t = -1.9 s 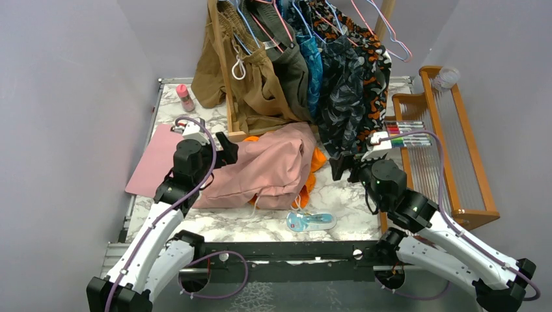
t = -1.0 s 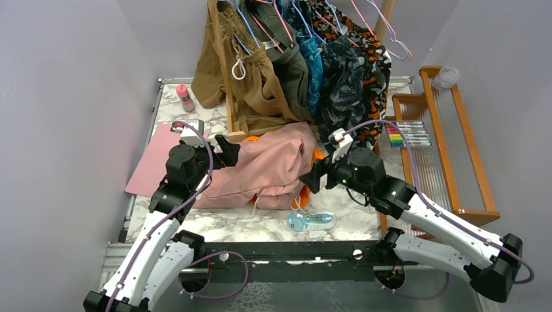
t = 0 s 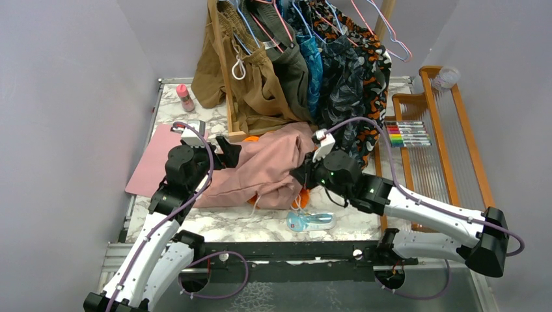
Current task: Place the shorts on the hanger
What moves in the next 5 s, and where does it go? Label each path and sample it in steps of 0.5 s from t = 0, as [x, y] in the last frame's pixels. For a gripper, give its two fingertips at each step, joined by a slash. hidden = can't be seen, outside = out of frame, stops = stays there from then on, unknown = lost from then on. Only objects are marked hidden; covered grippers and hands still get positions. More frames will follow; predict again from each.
robot's left gripper: [217, 145]/[240, 145] [185, 153]/[211, 144] [174, 157]/[199, 145] [181, 155]/[206, 144] [184, 154]/[209, 144] [184, 154]/[210, 145] [185, 154]/[211, 145] [185, 154]/[210, 145] [213, 145]/[236, 144] [279, 162]/[299, 181] [288, 150]/[308, 169]
robot's right gripper: [291, 170]/[292, 170] [240, 174]/[240, 174] [260, 188]/[271, 173] [270, 205]/[284, 193] [259, 206]/[273, 196] [247, 219]/[259, 207] [256, 163]/[256, 163] [306, 148]/[316, 148] [303, 168]/[315, 164] [320, 166]/[333, 163] [332, 167]/[345, 165]

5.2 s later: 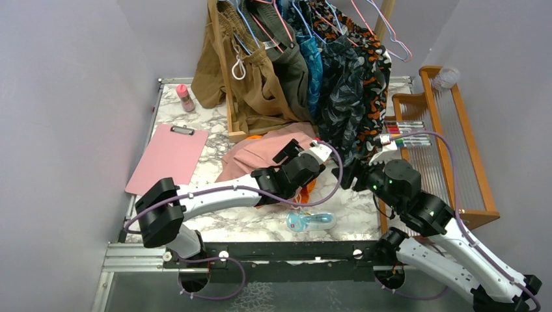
pink shorts: [269, 165] [267, 161] [265, 165] [263, 159] [259, 141] [262, 155] [285, 167] [303, 178] [317, 189] stops
robot's left gripper: [288, 151]/[304, 166] [240, 125]/[240, 125] [243, 134]/[243, 134] [240, 134]/[240, 134] [212, 104]/[212, 104] [232, 96]/[232, 96] [304, 99]/[304, 99] [338, 128]/[347, 141] [287, 130]/[308, 153] [257, 185]/[278, 197] [253, 183]/[275, 193]
robot's right gripper: [334, 169]/[347, 166] [320, 172]/[332, 168] [274, 195]/[286, 186] [277, 185]/[278, 185] [308, 133]/[308, 133] [314, 180]/[314, 179] [316, 196]/[327, 175] [337, 163]/[357, 149] [339, 167]/[360, 153] [303, 202]/[319, 189] [292, 195]/[307, 186]

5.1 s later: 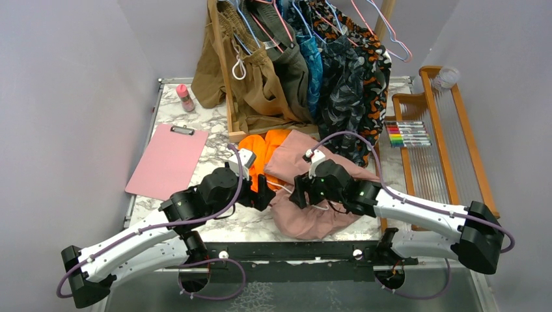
pink shorts: [316, 189] [314, 189] [313, 190] [313, 190] [313, 190] [308, 185] [283, 160] [280, 173] [280, 184] stops
robot's left gripper: [253, 183]/[274, 193] [253, 182]/[274, 192] [254, 182]/[275, 192] [271, 182]/[291, 189] [282, 192]/[301, 198] [288, 193]/[288, 193] [247, 128]/[248, 128] [246, 178]/[246, 178] [249, 184]/[249, 184] [253, 190]/[253, 190] [253, 189]/[253, 189]
robot's right gripper: [291, 197]/[305, 189] [285, 209]/[292, 200] [294, 189]/[305, 182] [309, 187]/[320, 181] [321, 185]/[333, 179] [323, 185]/[335, 179] [322, 163]/[335, 157] [302, 181]/[317, 174] [280, 145]/[297, 141] [265, 144]/[281, 140] [287, 143]/[287, 143]

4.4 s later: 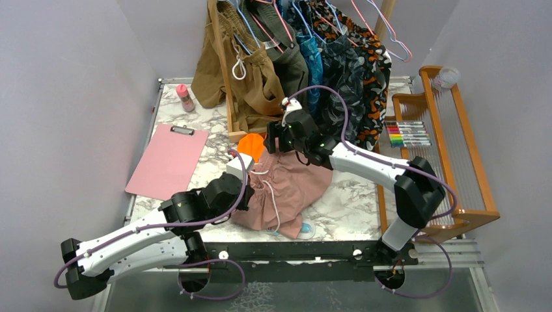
pink shorts: [280, 185] [282, 184] [279, 179] [270, 172] [276, 181] [276, 181] [276, 180] [271, 164] [260, 125] [272, 144] [289, 170]
robot's left gripper: [253, 190]/[253, 190] [253, 189]/[253, 190] [246, 149]/[246, 149] [251, 141]/[251, 141] [251, 175]/[252, 175] [251, 177]/[251, 177] [250, 179]/[250, 179] [242, 159]/[242, 159] [206, 104]/[207, 104] [199, 79]/[199, 79] [254, 127]/[254, 127]
robot's right gripper: [265, 143]/[283, 138] [279, 144]/[279, 144] [318, 125]/[318, 125] [329, 153]/[330, 152] [317, 176]/[328, 171] [317, 188]/[331, 187] [318, 188]/[327, 188] [323, 145]/[323, 145] [368, 83]/[369, 83] [378, 61]/[378, 61] [331, 109]/[331, 109]

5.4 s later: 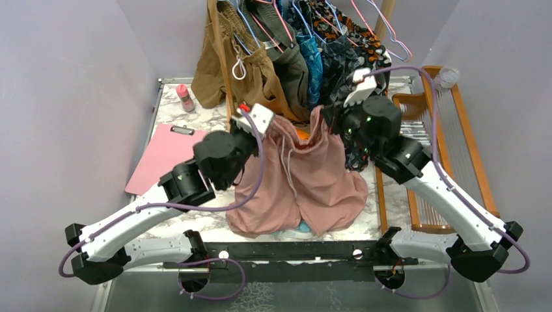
pink shorts: [295, 179] [289, 173] [286, 178] [286, 183] [285, 185] [285, 185] [285, 185] [286, 184] [286, 180] [286, 186] [285, 185]
robot's left gripper: [262, 118]/[262, 118] [249, 136]/[249, 136] [251, 98]/[252, 98] [256, 163]/[256, 163] [249, 165]/[263, 168] [252, 152]/[268, 156] [249, 165]/[258, 167] [251, 166]/[251, 166] [247, 133]/[247, 133] [253, 167]/[253, 167] [258, 158]/[258, 158]
robot's right gripper: [323, 108]/[323, 108] [327, 137]/[327, 137] [326, 117]/[326, 117] [322, 166]/[322, 166] [320, 169]/[320, 169] [322, 177]/[322, 177] [322, 179]/[322, 179] [326, 173]/[326, 173] [332, 137]/[332, 137] [329, 167]/[329, 167] [322, 160]/[322, 160]

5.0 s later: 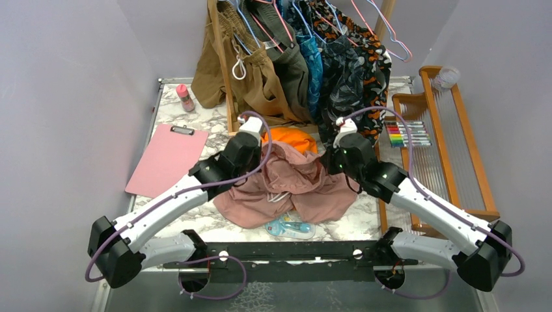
pink wire hanger: [379, 24] [379, 24] [379, 24] [379, 24] [379, 24] [379, 24] [379, 24] [378, 24] [373, 24] [368, 23] [380, 19]
robot's left gripper: [258, 155]/[258, 155] [250, 160]/[250, 160] [238, 159]/[261, 163] [225, 145]/[252, 151] [226, 153]/[251, 160] [220, 150]/[247, 156] [218, 150]/[244, 155] [219, 150]/[245, 157] stops
robot's right gripper: [321, 158]/[322, 158] [319, 165]/[319, 165] [311, 164]/[327, 160] [315, 153]/[335, 146] [302, 105]/[324, 98] [321, 29]/[344, 29] [398, 38]/[416, 49] [408, 33]/[427, 44] [388, 37]/[403, 45] [380, 45]/[390, 50] [381, 46]/[386, 47]

